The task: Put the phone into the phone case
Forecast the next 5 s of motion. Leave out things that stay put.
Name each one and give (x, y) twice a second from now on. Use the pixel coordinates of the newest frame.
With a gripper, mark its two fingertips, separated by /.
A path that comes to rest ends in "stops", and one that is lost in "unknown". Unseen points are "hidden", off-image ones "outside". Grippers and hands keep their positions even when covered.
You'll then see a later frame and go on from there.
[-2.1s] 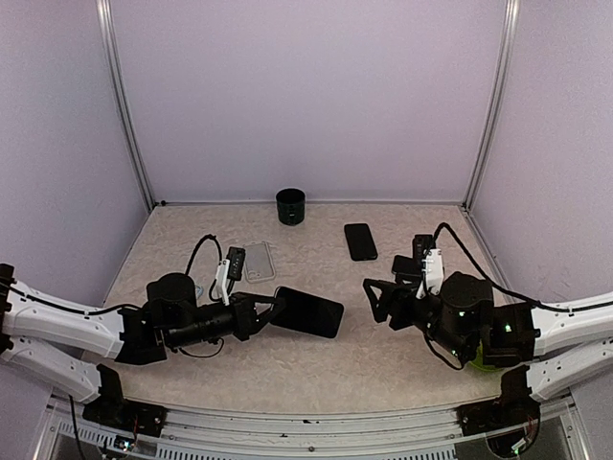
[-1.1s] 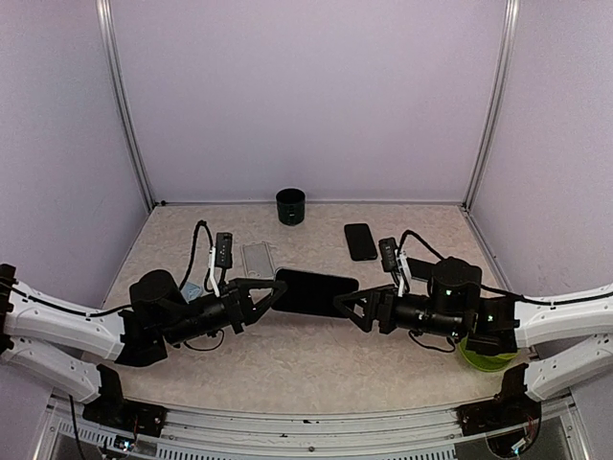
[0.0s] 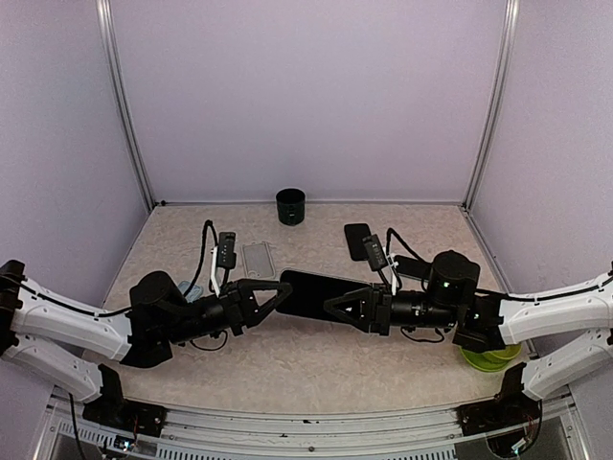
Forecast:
black phone: (325, 296) (327, 296) (338, 293) (350, 296) (356, 298) (357, 298) (356, 296) (358, 295) (364, 288) (374, 283) (382, 275)
clear phone case: (258, 262) (258, 262) (258, 262) (258, 262) (258, 262) (257, 262) (256, 263) (258, 263) (271, 271) (290, 277) (306, 292)
robot's left gripper: (290, 286)/(290, 286) (287, 282)/(288, 284) (266, 269)/(275, 270) (240, 266)/(253, 260) (241, 270)/(251, 266) (239, 272)/(248, 270) (242, 273)/(245, 273) (244, 274)/(245, 274) (256, 281)/(257, 281) (271, 283)/(272, 283) (283, 296)/(284, 296)
robot's right gripper: (324, 306)/(326, 303) (327, 304)/(327, 303) (338, 300)/(339, 299) (348, 303)/(350, 302) (353, 302)/(355, 301) (353, 302)/(355, 301) (353, 301)/(355, 300) (353, 301)/(355, 300) (363, 293)/(365, 292) (372, 288)/(374, 288) (381, 279)/(383, 279)

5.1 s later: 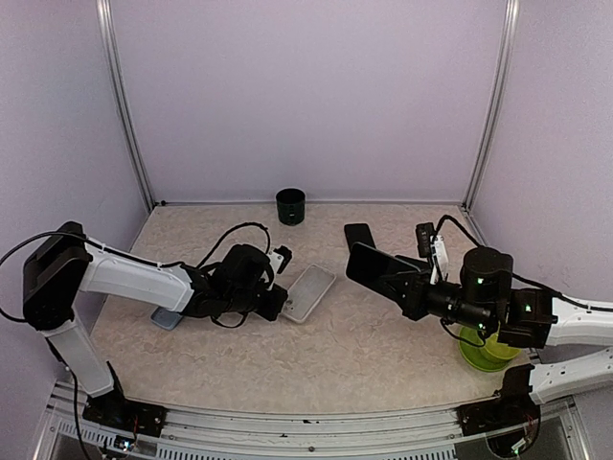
black phone: (383, 274) (383, 274) (383, 276) (383, 279) (383, 280) (384, 281) (385, 283) (383, 285) (377, 293) (370, 300) (363, 314)
clear phone case: (307, 293) (324, 314) (324, 326) (324, 335) (324, 335) (324, 335) (323, 334) (321, 330) (324, 325) stops
robot's left gripper: (284, 297)/(285, 298) (299, 314)/(300, 315) (303, 326)/(303, 327) (300, 322)/(304, 328) (304, 318)/(311, 327) (313, 349)/(321, 362) (301, 348)/(309, 360) (292, 336)/(301, 347) (284, 324)/(294, 333) (270, 316)/(281, 323) (268, 299)/(278, 302)
robot's right gripper: (382, 279)/(384, 278) (383, 278)/(385, 277) (382, 279)/(384, 279) (382, 283)/(384, 283) (382, 286)/(384, 285) (382, 286)/(384, 285) (383, 287)/(385, 287) (382, 290)/(384, 289) (374, 299)/(376, 299) (364, 303)/(367, 303) (353, 316)/(356, 316)

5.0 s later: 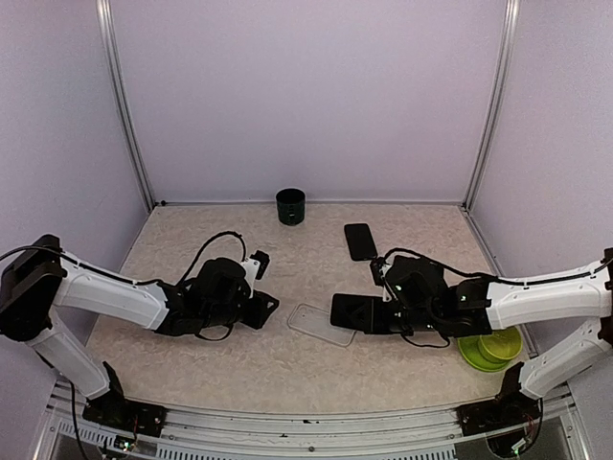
black phone: (364, 314) (353, 307) (344, 306) (337, 302) (341, 312) (338, 313) (336, 316) (333, 318) (330, 318) (326, 317) (324, 317)
robot's left gripper: (267, 300)/(277, 303) (276, 304)/(285, 306) (283, 310)/(293, 311) (285, 315)/(295, 314) (290, 316)/(299, 315) stops
robot's right gripper: (354, 316)/(357, 316) (343, 307)/(345, 307) (337, 308)/(339, 309) (331, 304)/(333, 305) (336, 313)/(338, 314) (333, 315)/(335, 317) (333, 319)/(334, 320) (331, 320)/(332, 322) (328, 321)/(329, 323) (323, 320)/(325, 322) (320, 320)/(322, 322)

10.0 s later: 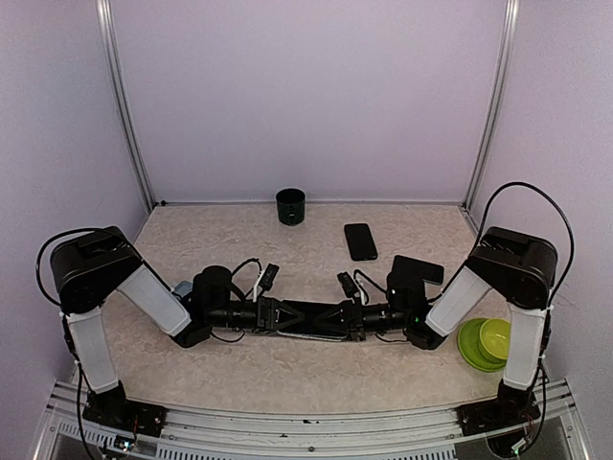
black phone: (314, 319) (313, 320) (312, 319) (312, 318) (311, 317) (308, 317) (305, 317) (308, 324) (311, 332) stops
robot's left gripper: (300, 319)/(303, 318) (300, 321)/(302, 319) (299, 320)/(301, 319) (299, 317)/(301, 316) (298, 316)/(299, 315) (296, 315)/(297, 314) (291, 316)/(292, 315) (296, 321)/(296, 322) (299, 328)/(298, 329) stops
robot's right gripper: (314, 323)/(317, 327) (314, 324)/(317, 329) (313, 321)/(317, 327) (315, 319)/(318, 325) (323, 319)/(326, 324) (333, 317)/(337, 323) (347, 307)/(352, 311) (355, 312)/(359, 311) (351, 332)/(350, 326) (350, 335)/(347, 331) (348, 334)/(347, 333)

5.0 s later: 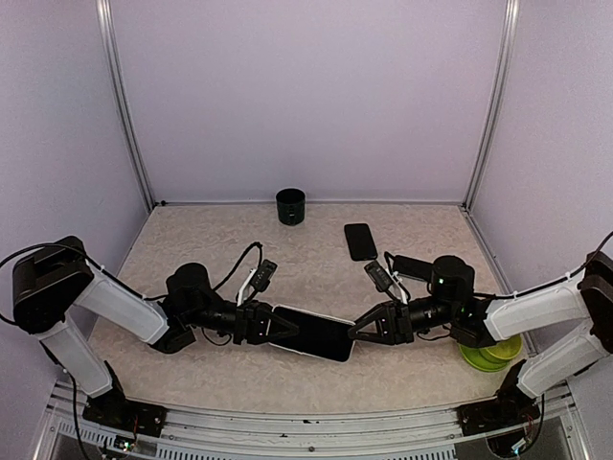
black phone: (311, 333) (311, 333) (310, 327) (307, 322) (303, 316) (300, 314) (298, 313) (299, 315) (300, 319) (302, 323) (306, 327)
clear phone case: (311, 333) (311, 333) (310, 327) (307, 322) (303, 316) (300, 314) (298, 313) (299, 315) (300, 319) (302, 323) (306, 328)
robot's left gripper: (298, 328)/(297, 330) (298, 329)/(298, 330) (298, 324)/(298, 325) (292, 315)/(292, 316) (289, 313)/(289, 313) (286, 312)/(286, 313) (284, 311)/(284, 312) (284, 313)/(284, 313) (285, 317)/(285, 318) (288, 323)/(289, 324) (294, 325)/(295, 326)
robot's right gripper: (348, 334)/(347, 333) (346, 332)/(346, 331) (346, 328)/(347, 324) (344, 330)/(346, 325) (339, 329)/(342, 327) (333, 329)/(334, 329) (331, 328)/(332, 327) (337, 317)/(342, 313) (340, 313)/(353, 305) (339, 314)/(360, 295) (323, 333)/(344, 300)

